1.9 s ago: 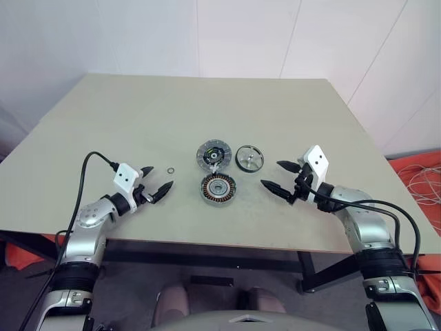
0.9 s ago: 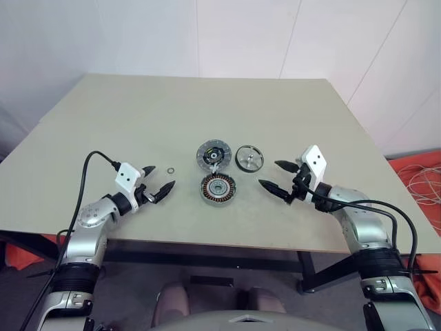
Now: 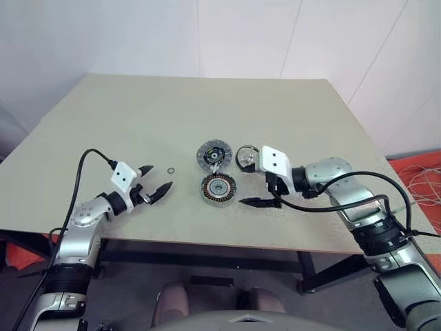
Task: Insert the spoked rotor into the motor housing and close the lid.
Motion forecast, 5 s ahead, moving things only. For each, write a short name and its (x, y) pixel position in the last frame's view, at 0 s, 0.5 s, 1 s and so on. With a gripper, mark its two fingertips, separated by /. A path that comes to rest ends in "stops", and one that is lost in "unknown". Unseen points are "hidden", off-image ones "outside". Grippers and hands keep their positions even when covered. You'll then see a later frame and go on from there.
motor housing with copper coils: (218, 189) (218, 189) (216, 189) (218, 185) (216, 191) (213, 196) (211, 200) (213, 200) stops
round grey motor lid: (214, 156) (214, 156) (212, 156) (231, 154) (223, 158) (216, 161) (209, 164) stops
left gripper: (154, 166)/(173, 181) (154, 165)/(174, 181) (154, 165)/(174, 181) (155, 165)/(175, 181) (156, 167)/(176, 181) (157, 170)/(176, 182) (156, 174)/(176, 183) (162, 169)/(181, 178) (167, 165)/(187, 175) (171, 168)/(178, 173) (179, 171)/(181, 174)
right gripper: (242, 170)/(238, 201) (237, 177)/(243, 214) (227, 178)/(238, 203) (223, 174)/(236, 197) (221, 179)/(234, 201) (219, 183)/(233, 205) (210, 185)/(232, 209) (237, 186)/(248, 212) (260, 186)/(263, 214) (265, 177)/(265, 204) (269, 172)/(266, 198)

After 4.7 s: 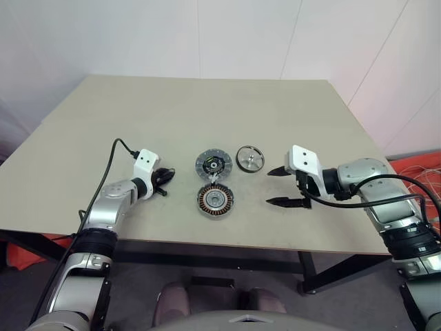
small metal washer: (172, 170) (184, 175) (199, 181) (216, 187) (216, 195) (216, 199) stops
left gripper: (173, 169)/(174, 172) (185, 173)/(187, 177) (200, 178)/(201, 183) (216, 184)/(217, 188) (218, 193)/(218, 197) (218, 194)/(220, 203) (214, 186)/(222, 210) (212, 172)/(220, 197) (157, 165)/(170, 185) (150, 173)/(166, 189) (153, 171)/(169, 187)
right gripper: (267, 174)/(266, 201) (270, 171)/(266, 197) (271, 170)/(265, 194) (271, 170)/(264, 193) (271, 171)/(263, 194) (271, 173)/(263, 196) (271, 174)/(263, 197) (260, 175)/(254, 199) (228, 173)/(227, 181) (214, 189)/(214, 192) (212, 197)/(213, 199)

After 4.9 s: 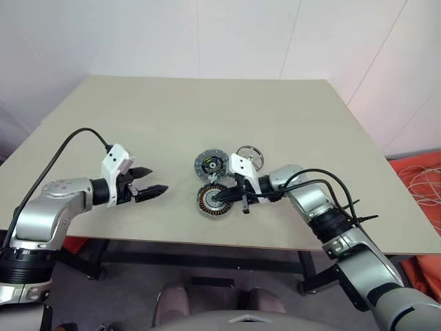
spoked metal rotor: (249, 159) (249, 159) (249, 159) (249, 159) (248, 159) (248, 159) (251, 154) (256, 149) (260, 154) (244, 177) (220, 178)
left gripper: (153, 171)/(169, 187) (154, 170)/(170, 186) (155, 170)/(171, 186) (156, 169)/(171, 186) (159, 170)/(174, 189) (163, 174)/(176, 197) stops
right gripper: (212, 197)/(213, 200) (213, 195)/(213, 198) (212, 192)/(213, 195) (225, 177)/(224, 180) (264, 159)/(258, 166) (252, 157)/(264, 170) (255, 154)/(263, 165) (259, 152)/(264, 159) (264, 160)/(265, 163) (252, 184)/(254, 186) (228, 184)/(230, 186)

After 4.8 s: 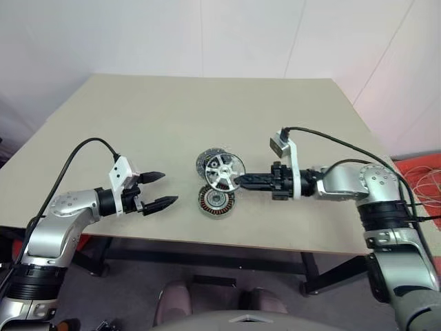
spoked metal rotor: (225, 172) (214, 185) (215, 189) (215, 192) (216, 195) (217, 197) (217, 198) (217, 198) (216, 198) (214, 198) (211, 197)
right gripper: (234, 180)/(236, 182) (220, 190)/(223, 192) (222, 193)/(224, 196) (223, 197)/(225, 199) (218, 194)/(225, 202) (230, 190)/(236, 196) (236, 185)/(238, 186) (221, 190)/(222, 192) (219, 190)/(221, 196) (232, 184)/(241, 200) (225, 183)/(245, 207)

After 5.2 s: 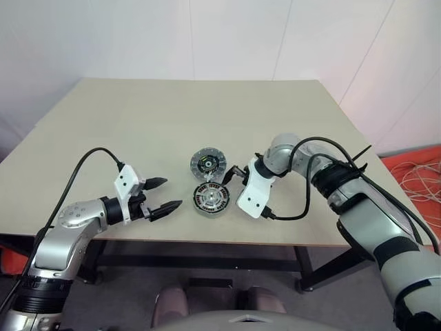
motor housing with copper coils: (211, 200) (209, 199) (206, 193) (207, 189) (207, 187) (208, 185) (209, 185) (209, 185) (209, 183) (214, 179) (222, 180)
round grey motor lid: (208, 164) (206, 164) (219, 161) (225, 160) (229, 159) (232, 158) (232, 158) (232, 158) (234, 165) (241, 176) (247, 178)
spoked metal rotor: (211, 197) (209, 197) (207, 190) (208, 186) (208, 185) (208, 183) (209, 183) (209, 183) (210, 180) (215, 177) (224, 178)
left gripper: (167, 180)/(183, 201) (167, 178)/(183, 199) (168, 175)/(184, 196) (170, 173)/(185, 194) (172, 172)/(186, 193) (173, 172)/(187, 192) stops
right gripper: (222, 185)/(243, 207) (221, 192)/(236, 205) (222, 191)/(231, 201) (220, 188)/(229, 200) (217, 183)/(228, 200) (214, 178)/(227, 201) (211, 177)/(229, 205) (215, 178)/(230, 198) (220, 180)/(229, 191) (223, 180)/(231, 191) (229, 181)/(238, 193)

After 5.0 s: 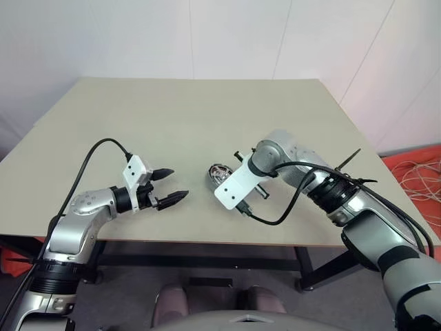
motor housing with copper coils: (222, 180) (216, 183) stops
round grey motor lid: (247, 178) (242, 178) (242, 172) (243, 172) (243, 172) (243, 171) (237, 172) (227, 176) (216, 181) stops
spoked metal rotor: (224, 178) (216, 181) (218, 183) (214, 183) (214, 183) (216, 183) (216, 183) hidden hidden hidden hidden
left gripper: (175, 171)/(189, 191) (177, 170)/(192, 190) (177, 170)/(192, 190) (176, 168)/(190, 188) (154, 163)/(170, 181) (151, 165)/(167, 183) (151, 165)/(168, 183) (153, 165)/(169, 183) (154, 165)/(171, 183) stops
right gripper: (229, 181)/(238, 193) (220, 181)/(228, 193) (205, 178)/(218, 203) (218, 68)/(209, 103) (288, 151)/(280, 168) (263, 171)/(263, 174) (241, 169)/(241, 172) (223, 172)/(223, 175) (205, 175)/(205, 178) (203, 175)/(204, 177) (214, 162)/(208, 176)

